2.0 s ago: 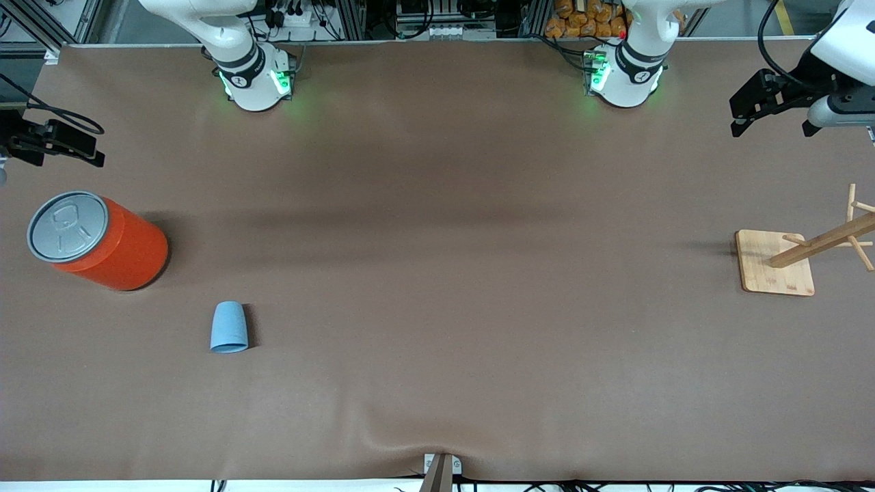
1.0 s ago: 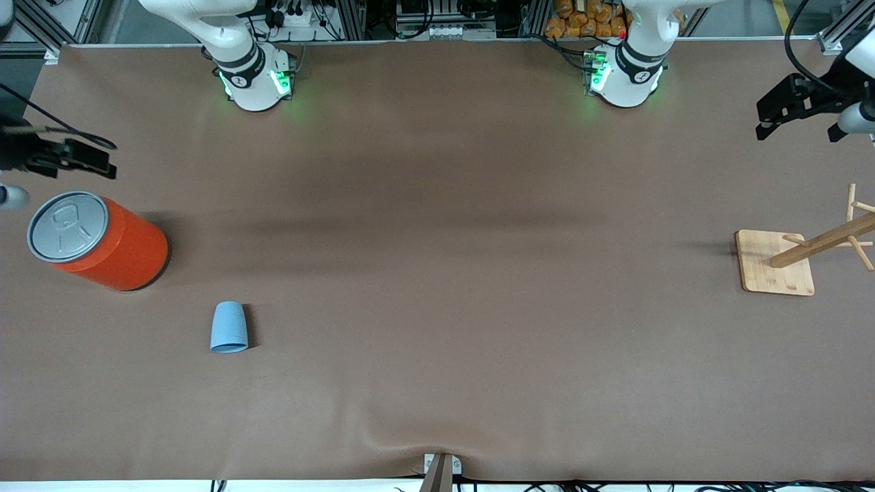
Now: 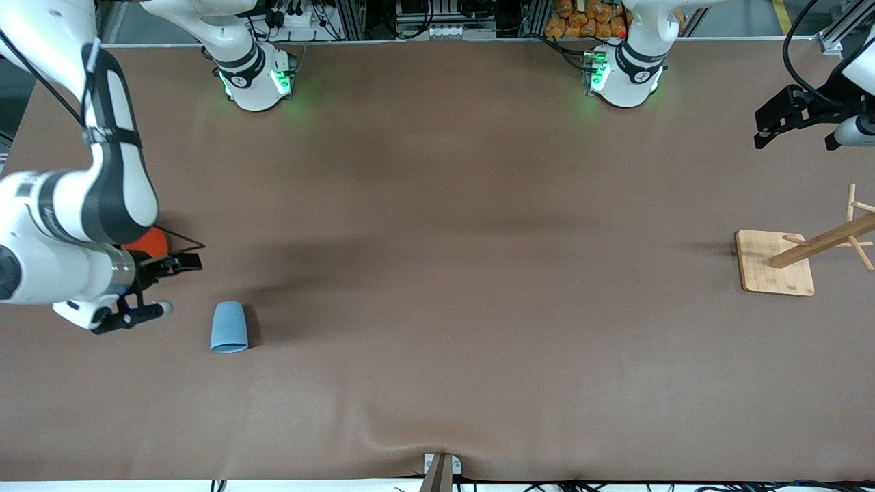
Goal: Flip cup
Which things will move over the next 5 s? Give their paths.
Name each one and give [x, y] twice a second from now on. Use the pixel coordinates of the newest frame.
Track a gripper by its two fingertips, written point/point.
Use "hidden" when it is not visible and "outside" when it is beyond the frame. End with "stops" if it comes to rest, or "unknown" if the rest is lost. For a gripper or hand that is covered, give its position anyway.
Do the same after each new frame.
robot's right gripper: [156, 276]/[197, 264] [176, 313]/[212, 294] [188, 327]/[224, 308] [194, 334]/[230, 317] [202, 336]/[237, 321] [203, 339]/[238, 325] [200, 345]/[236, 331] [201, 347]/[237, 331] [198, 347]/[234, 330] stops

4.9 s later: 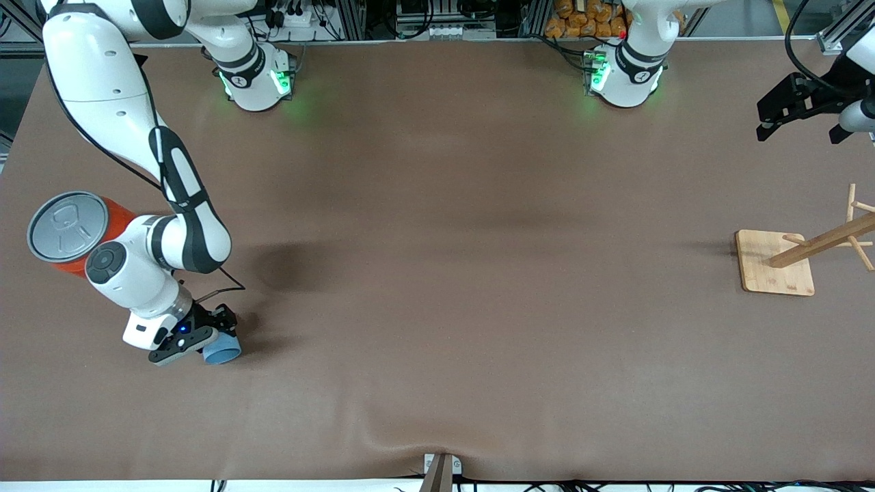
light blue cup: [220, 342] [223, 342] [230, 335] [264, 311] [331, 280] [401, 256] [435, 250] stops
robot's right gripper: [200, 348]/[231, 334] [201, 349]/[230, 334] [213, 343]/[241, 325] [236, 320]/[258, 293] [321, 295]/[332, 263] [401, 266]/[405, 234] [439, 261]/[441, 232] [442, 266]/[443, 238] [439, 269]/[439, 236] [438, 269]/[440, 234] [434, 263]/[441, 227]

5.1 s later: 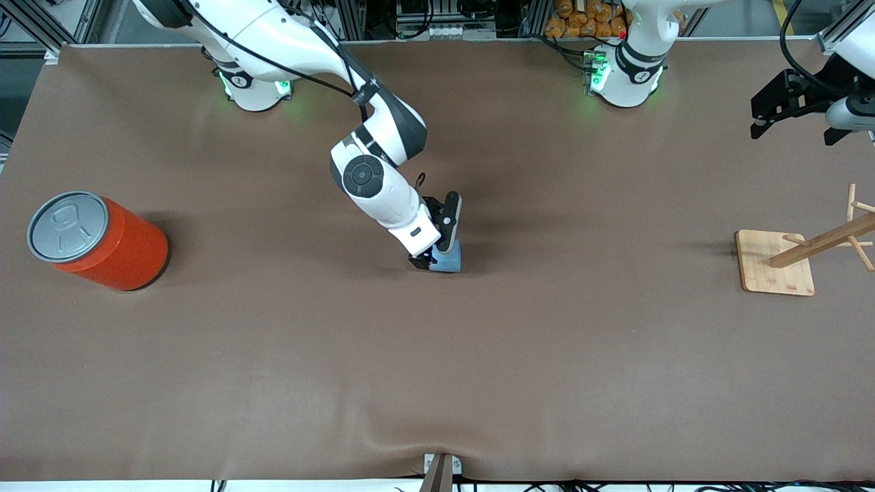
robot's left gripper: [756, 134]/[824, 139] [756, 134]/[824, 139] [756, 134]/[824, 139] [756, 134]/[824, 139] [756, 134]/[824, 139] [756, 134]/[824, 139] [753, 134]/[821, 140] [750, 134]/[818, 140] [742, 132]/[809, 139] [736, 133]/[803, 141] [714, 152]/[775, 162]
robot's right gripper: [433, 260]/[441, 225] [402, 262]/[412, 223] [340, 269]/[363, 230] [273, 253]/[313, 222] [164, 234]/[213, 214] [129, 204]/[182, 190] [108, 174]/[162, 168] [35, 155]/[92, 153] [14, 145]/[71, 146] [16, 152]/[72, 153] [18, 152]/[74, 154]

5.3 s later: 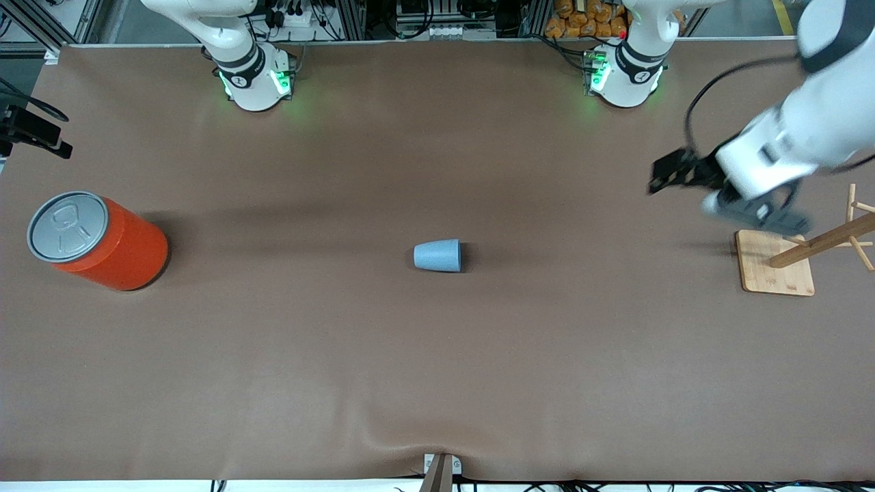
light blue cup: [437, 256] [437, 256] [437, 256] [437, 256] [437, 256] [453, 260] [470, 265] [501, 271] [608, 287] [642, 294] [658, 297]
robot's left gripper: [650, 190]/[700, 206] [525, 243]/[561, 257] [469, 247]/[499, 256] [449, 249]/[469, 255] [443, 247]/[460, 251] [439, 246]/[449, 248] [441, 260]/[442, 261] [493, 267]/[495, 267] [601, 283]/[603, 283] [639, 290]/[642, 290] [642, 293]/[644, 293]
robot's right gripper: [13, 151]/[69, 153] [24, 154]/[79, 155] [31, 159]/[86, 160] stops

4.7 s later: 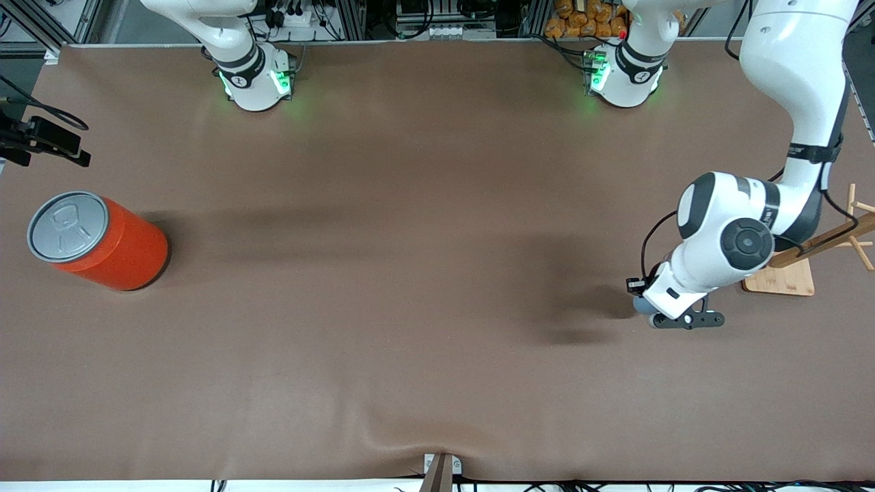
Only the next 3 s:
robot's left gripper: [641, 294]/[643, 294] [650, 295]/[659, 294] [666, 293]/[710, 287] [703, 224]/[759, 223] [723, 176]/[785, 178] [729, 158]/[793, 159] [719, 141]/[781, 142]

